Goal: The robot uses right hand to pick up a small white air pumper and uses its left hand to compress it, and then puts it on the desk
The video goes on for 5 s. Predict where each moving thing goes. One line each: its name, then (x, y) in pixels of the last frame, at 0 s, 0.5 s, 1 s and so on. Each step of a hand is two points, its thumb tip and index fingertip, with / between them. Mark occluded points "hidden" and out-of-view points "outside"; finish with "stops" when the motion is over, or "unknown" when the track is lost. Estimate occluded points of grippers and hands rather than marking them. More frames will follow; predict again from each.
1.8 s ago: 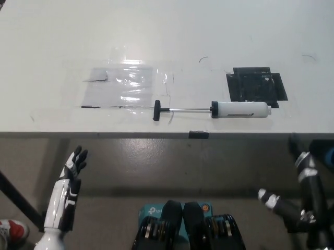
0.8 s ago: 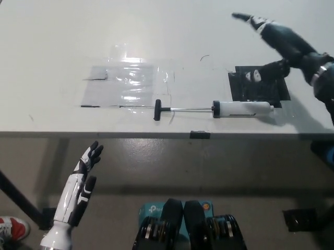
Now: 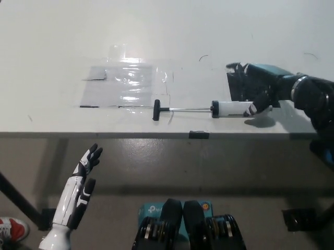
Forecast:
small white air pump: (218, 110) (218, 110) (217, 104) (216, 98) (218, 88) (222, 74) (222, 72) (221, 75) (216, 89) (206, 109) (198, 117)
left robot hand: (92, 180)/(95, 145) (92, 182)/(95, 147) (91, 182)/(93, 147) (87, 178)/(90, 142) (84, 169)/(87, 134) (84, 167)/(87, 132) (78, 158)/(82, 120) (59, 132)/(67, 90) (32, 75)/(47, 32) (56, 38)/(73, 10) (75, 52)/(96, 31)
right robot hand: (244, 115)/(226, 66) (234, 119)/(218, 77) (230, 112)/(224, 82) (230, 104)/(229, 83) (233, 98)/(231, 77) (234, 94)/(231, 69) (235, 92)/(231, 67) (235, 93)/(230, 68) (231, 103)/(227, 80) (225, 122)/(220, 98) (218, 130)/(212, 105)

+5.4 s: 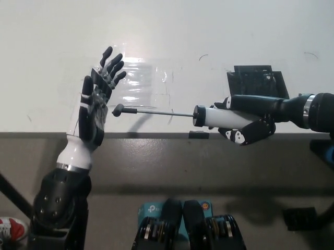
small white air pump: (199, 116) (201, 117) (196, 123) (188, 125) (182, 125) (182, 125) (186, 122) (199, 110) (230, 78) (248, 77) (256, 87)
left robot hand: (88, 78)/(110, 48) (92, 82)/(113, 47) (101, 71)/(116, 49) (104, 66)/(118, 45) (109, 64)/(123, 43) (122, 67)/(134, 47) (129, 76)/(139, 60) (110, 86)/(121, 67) (74, 126)/(88, 102) (74, 168)/(89, 144) (74, 176)/(91, 146)
right robot hand: (219, 130)/(214, 105) (220, 131)/(215, 106) (215, 136)/(210, 111) (204, 138)/(198, 113) (189, 137)/(183, 113) (184, 137)/(177, 112) (185, 135)/(177, 109) (199, 122)/(192, 98) (232, 90)/(225, 67) (247, 91)/(241, 65) (246, 101)/(236, 67)

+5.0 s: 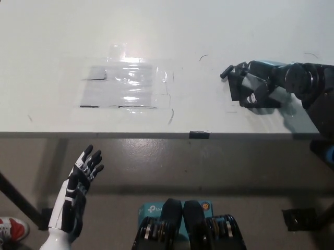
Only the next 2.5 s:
left robot hand: (74, 176)/(91, 146) (75, 176)/(92, 149) (70, 177)/(85, 152) (61, 182)/(75, 160) (54, 191)/(67, 169) (51, 193)/(63, 171)
right robot hand: (246, 101)/(236, 67) (227, 102)/(215, 55) (224, 164)/(224, 103) (231, 220)/(250, 159) (231, 217)/(259, 164) (228, 217)/(256, 166)

